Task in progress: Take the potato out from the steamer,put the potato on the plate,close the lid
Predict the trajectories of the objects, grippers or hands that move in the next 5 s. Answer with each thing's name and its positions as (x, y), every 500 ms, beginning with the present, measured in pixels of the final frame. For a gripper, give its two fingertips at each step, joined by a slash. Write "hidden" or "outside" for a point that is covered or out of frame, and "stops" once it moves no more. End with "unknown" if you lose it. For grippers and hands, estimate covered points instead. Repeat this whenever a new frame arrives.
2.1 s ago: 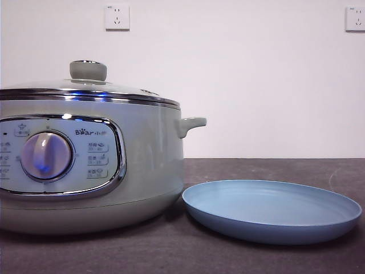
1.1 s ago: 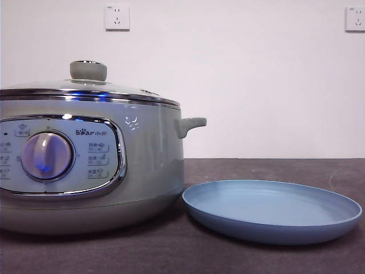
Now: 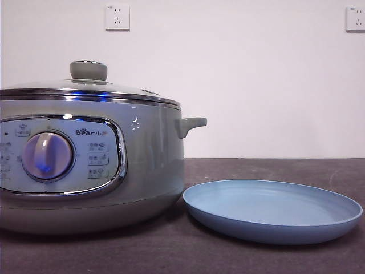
glass steamer lid with knob: (89, 87) (89, 87) (89, 87) (89, 87) (89, 87) (90, 70) hidden hidden hidden hidden hidden
left gripper: outside outside (79, 41)/(111, 29) (77, 74)/(113, 72) (79, 81)/(108, 81) (80, 55)/(111, 57) outside outside outside outside outside
right gripper: outside outside outside outside outside outside outside outside (86, 0)/(111, 26) (66, 83)/(108, 99) (54, 133)/(89, 138)

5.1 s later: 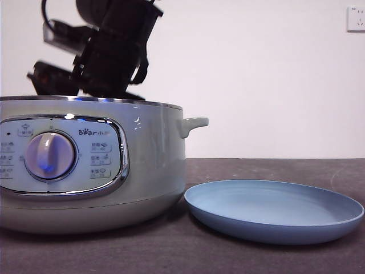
glass steamer lid with knob: hidden hidden hidden hidden hidden hidden hidden hidden (90, 18) (88, 79) (89, 86)
brown potato: hidden (124, 68) hidden hidden (272, 132) (280, 182) (284, 194) (281, 194) (280, 194) stops
left gripper: outside outside outside outside outside outside outside outside outside (80, 68)/(108, 70) (80, 78)/(109, 79)
right gripper: (52, 140)/(84, 143) (101, 71)/(132, 66) outside outside (245, 131)/(281, 131) (247, 183)/(286, 180) (246, 175)/(291, 175) (246, 66)/(292, 84) outside outside outside

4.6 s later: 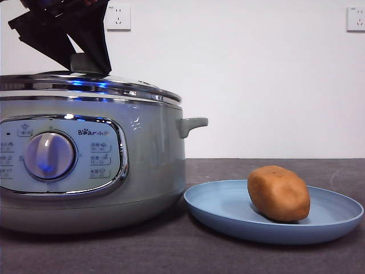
left gripper: (79, 73)/(108, 74) (80, 79)/(109, 80) (76, 77)/(119, 70) outside outside outside outside outside outside outside outside

